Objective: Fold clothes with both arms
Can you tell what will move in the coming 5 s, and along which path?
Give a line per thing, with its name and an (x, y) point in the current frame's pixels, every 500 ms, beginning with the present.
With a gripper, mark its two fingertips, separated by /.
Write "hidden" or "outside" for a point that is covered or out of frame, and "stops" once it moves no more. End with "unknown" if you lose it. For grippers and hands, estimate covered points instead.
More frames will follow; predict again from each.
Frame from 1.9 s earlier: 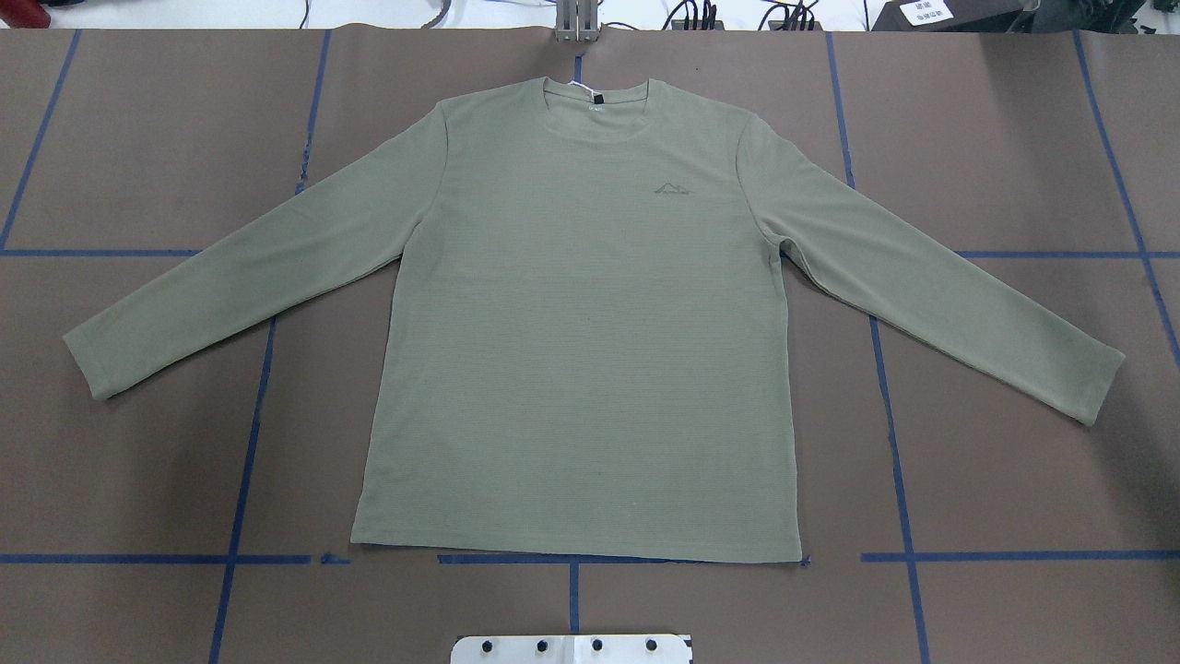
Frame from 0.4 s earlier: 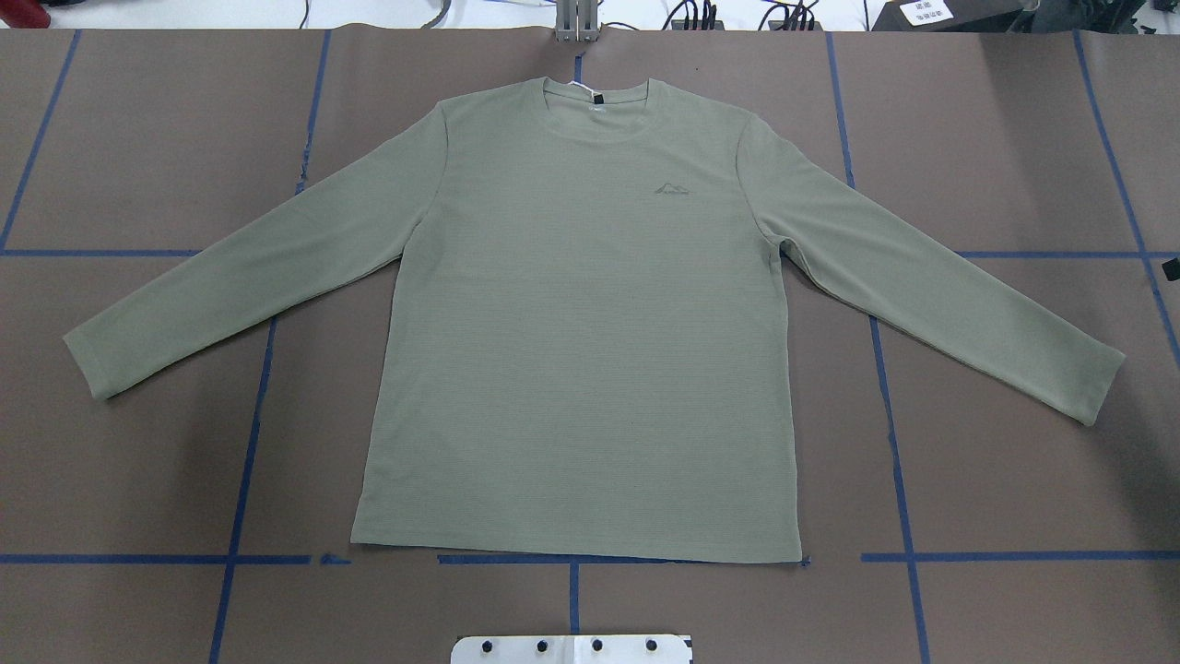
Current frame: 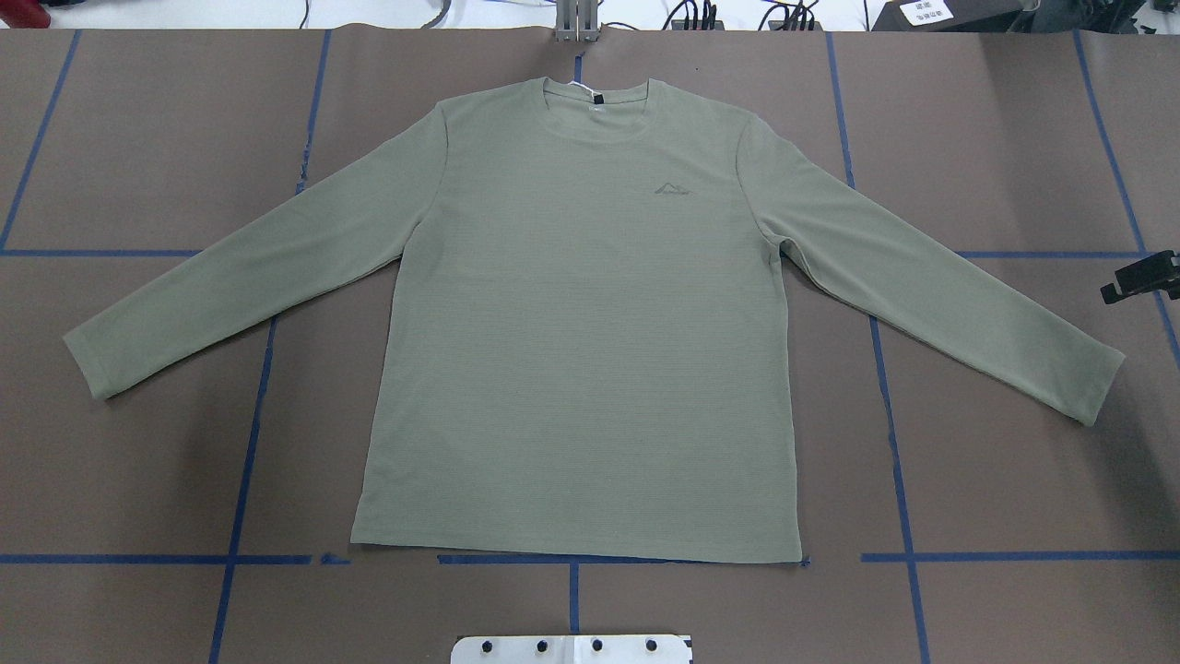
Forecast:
green long-sleeve shirt: (588, 321) (588, 321) (588, 321) (588, 321) (587, 320) (585, 320) (583, 319) (565, 317) (547, 318) (539, 322) (537, 323)
robot's right gripper: (1106, 296)/(1166, 292) (1073, 327)/(1130, 327) (1082, 343)/(1135, 346) (1094, 356)/(1138, 360) (1098, 357)/(1132, 360) (1105, 351)/(1107, 352) (1059, 303)/(1061, 303) (840, 189)/(841, 190) (584, 114)/(586, 115) (456, 193)/(457, 194) (420, 211)/(422, 212)

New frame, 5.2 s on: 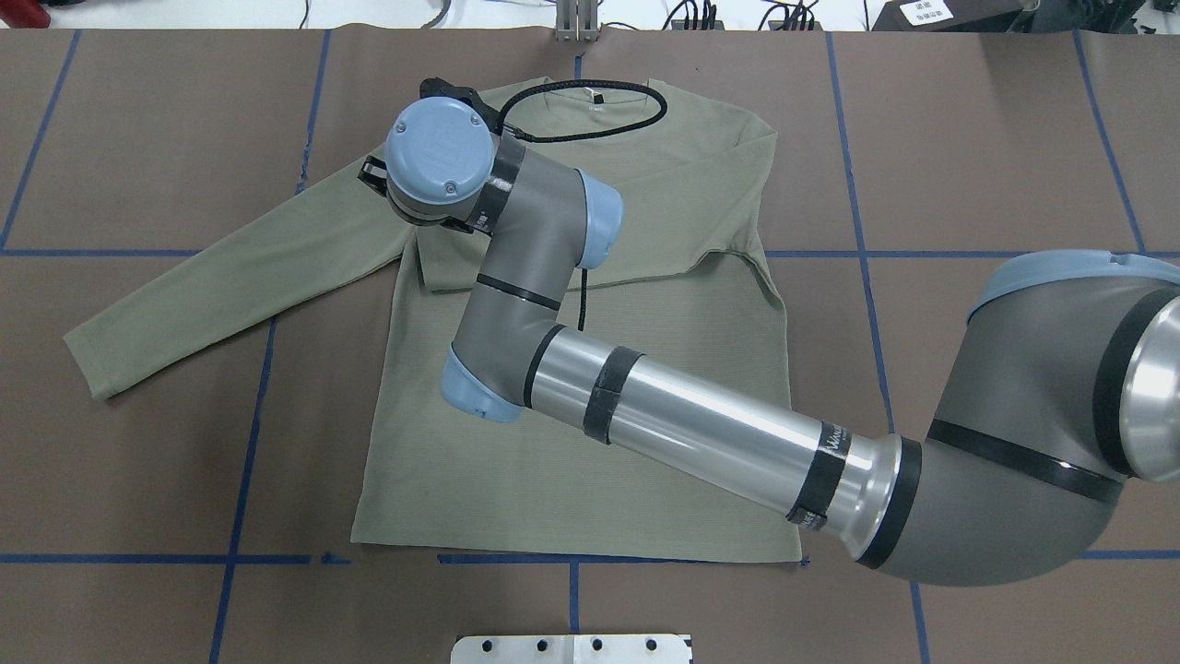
green long-sleeve shirt: (537, 323) (537, 323) (537, 323) (537, 323) (537, 323) (537, 323) (537, 323) (537, 323) (542, 323) (561, 323) (580, 326)
robot's left gripper: outside outside outside/(48, 280) (14, 301)/(65, 308) (48, 318)/(92, 325) (58, 329)/(94, 334) (63, 333)/(89, 337) (78, 335)/(79, 336) (120, 306)/(121, 306) (301, 213)/(302, 213) (548, 148)/(548, 147)
robot's right gripper: (408, 203)/(422, 210) (376, 181)/(441, 215) (530, 203)/(597, 236) (700, 212)/(765, 243) (785, 209)/(849, 237) (804, 206)/(869, 233) (804, 203)/(869, 231) (804, 202)/(870, 230) (823, 203)/(889, 230) (883, 207)/(951, 227) (944, 213)/(1014, 227)

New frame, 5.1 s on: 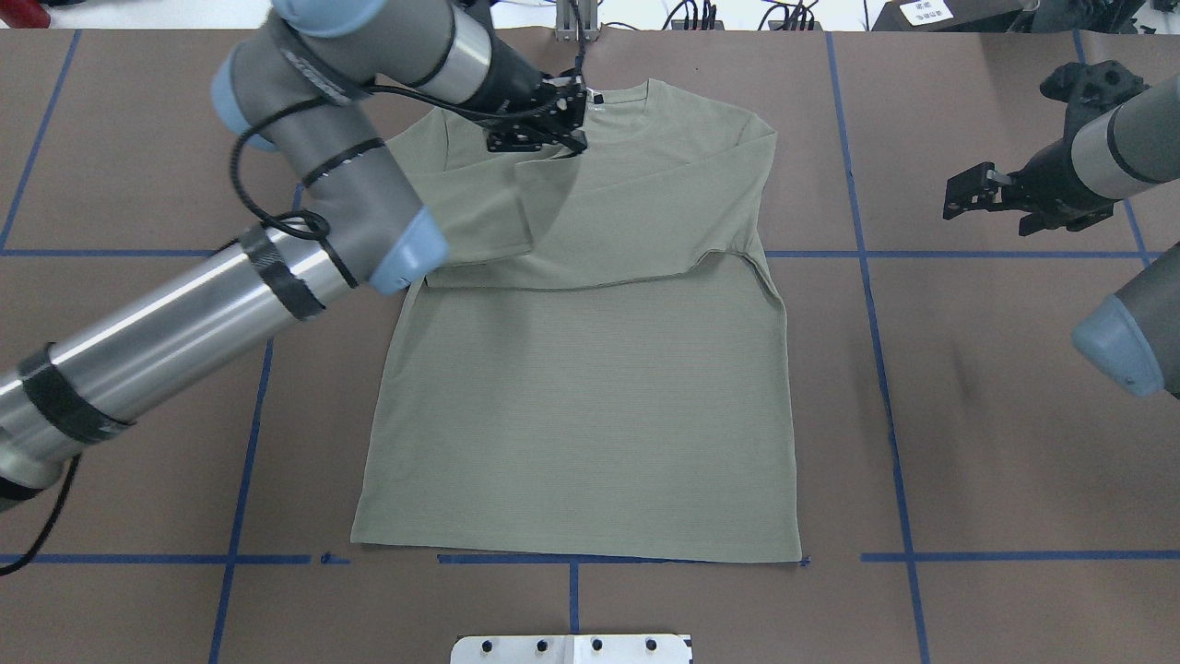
robot's left gripper: (582, 148)/(583, 148) (729, 195)/(729, 194) (769, 227)/(770, 227) (789, 245)/(795, 242) (763, 259)/(819, 237) (630, 266)/(692, 246) (518, 277)/(578, 262) (508, 277)/(570, 261) stops
robot's right gripper: (947, 213)/(1017, 228) (956, 212)/(1026, 228) (969, 214)/(1038, 231) (974, 217)/(1043, 234) (960, 221)/(1028, 239) (845, 304)/(909, 330) (755, 434)/(821, 460) (749, 503)/(805, 532) (761, 531)/(803, 555) (766, 540)/(807, 564) (784, 545)/(805, 558)

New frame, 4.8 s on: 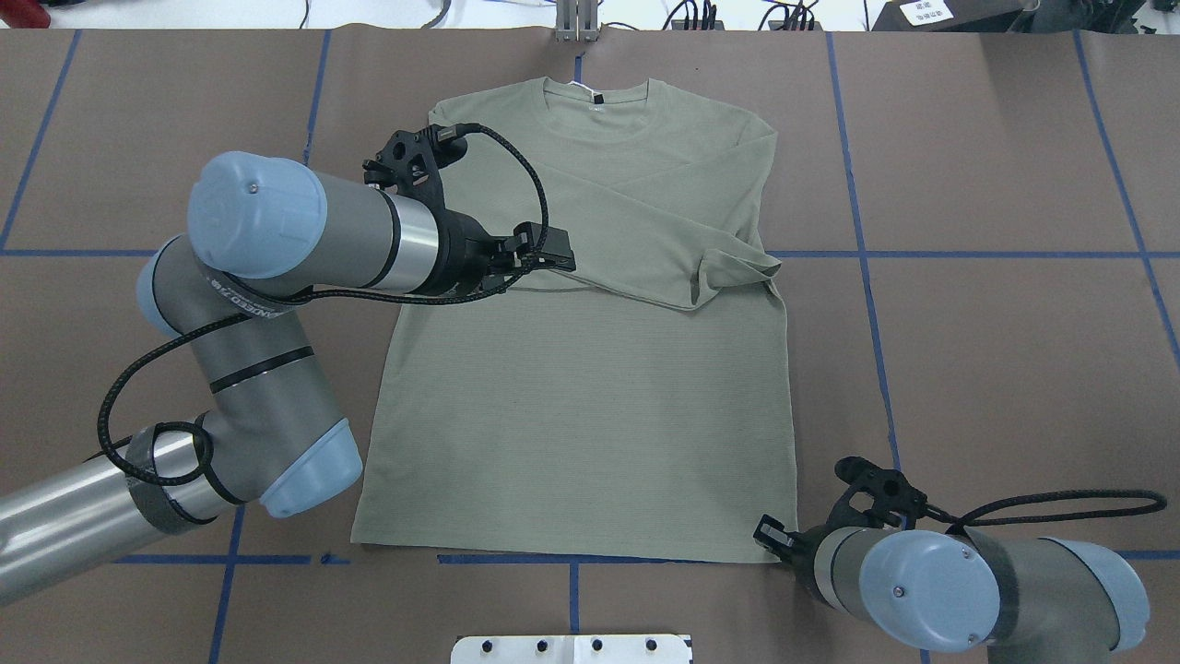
robot's left gripper: (507, 282)/(571, 262) (506, 284)/(570, 263) (458, 308)/(520, 286) (375, 435)/(437, 412) (349, 495)/(412, 473) (347, 517)/(407, 497) (347, 528)/(403, 510) (361, 528)/(393, 517) (369, 528)/(388, 521) (369, 545)/(388, 539) (376, 544)/(379, 543)
robot's right gripper: (771, 542)/(805, 563) (809, 549)/(810, 550) (798, 547)/(799, 548) stops

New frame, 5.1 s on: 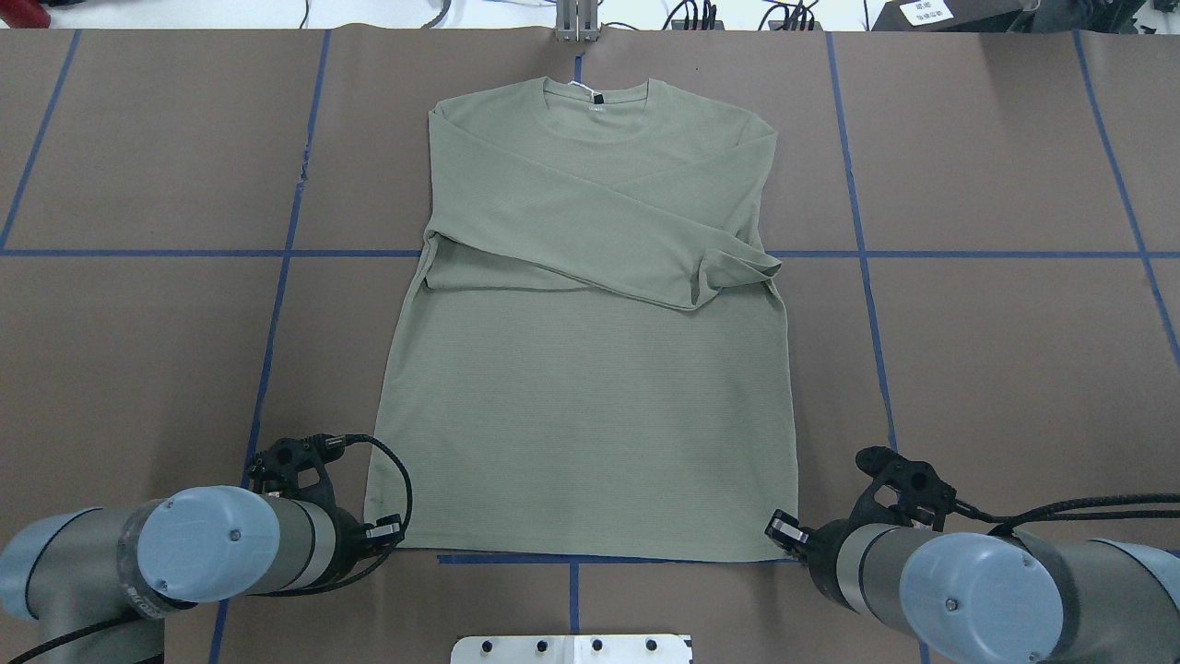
green long-sleeve shirt: (590, 330) (593, 344) (597, 375) (595, 322) (592, 282) (589, 256) stops
robot's left gripper: (377, 544)/(379, 543) (386, 593)/(387, 593) (376, 621)/(377, 621) (383, 422)/(385, 421) (360, 239)/(361, 238) (385, 163)/(386, 162) (393, 165)/(394, 165) (382, 168)/(401, 163) (394, 165)/(416, 159) (407, 171)/(429, 165) (406, 175)/(428, 168)
robot's right gripper: (792, 545)/(794, 546) (805, 556)/(807, 557) (839, 577)/(841, 578) (823, 422)/(825, 423) (815, 235)/(816, 236) (786, 168)/(787, 169) (771, 167)/(773, 168) (752, 156)/(768, 163) (771, 188)/(795, 202) (773, 273)/(800, 294) (762, 291)/(789, 317)

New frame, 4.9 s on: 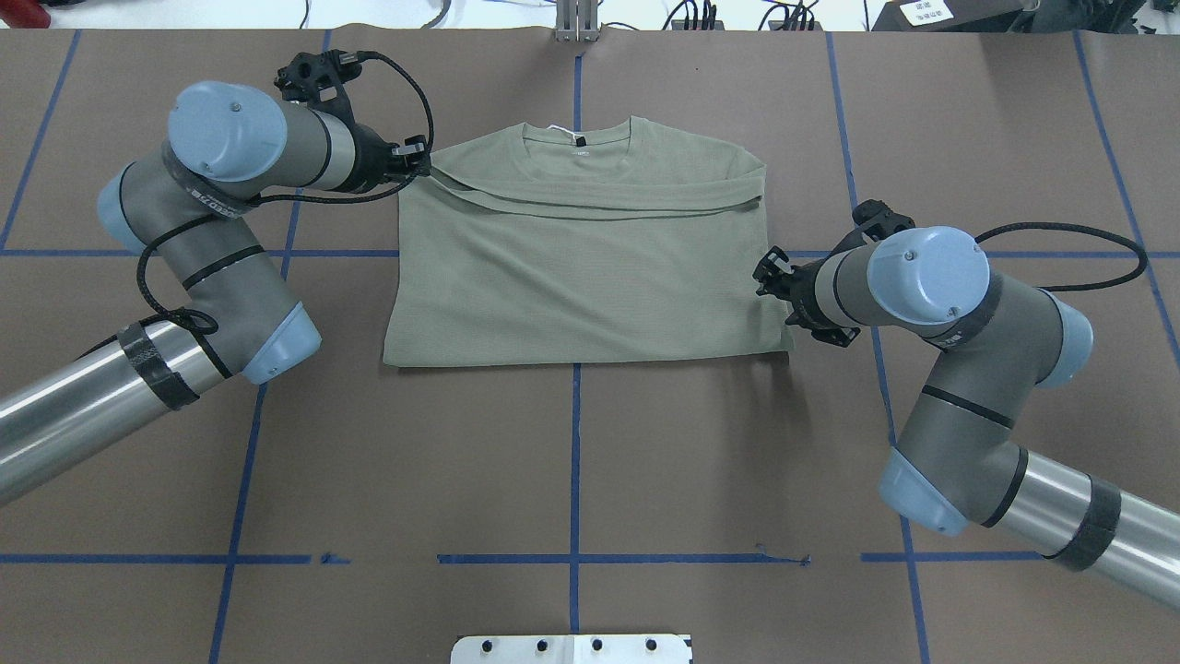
green long-sleeve shirt: (588, 249) (588, 249) (588, 249) (588, 249) (590, 251) (611, 291) (685, 407) (717, 468) stops
robot's left gripper: (406, 174)/(428, 168) (406, 176)/(427, 170) (405, 177)/(426, 171) (403, 177)/(425, 171) (403, 176)/(425, 169) (427, 200)/(449, 192) (451, 246)/(473, 237) (459, 347)/(505, 326) (446, 413)/(510, 384) (449, 439)/(505, 414) (449, 432)/(494, 413)
robot's right gripper: (763, 290)/(790, 316) (769, 297)/(796, 324) (769, 314)/(796, 340) (778, 327)/(784, 334) (794, 342)/(794, 342) (798, 435)/(798, 435) (842, 606)/(843, 606) outside (836, 660)/outside (780, 419)/(841, 470) (779, 343)/(839, 388)

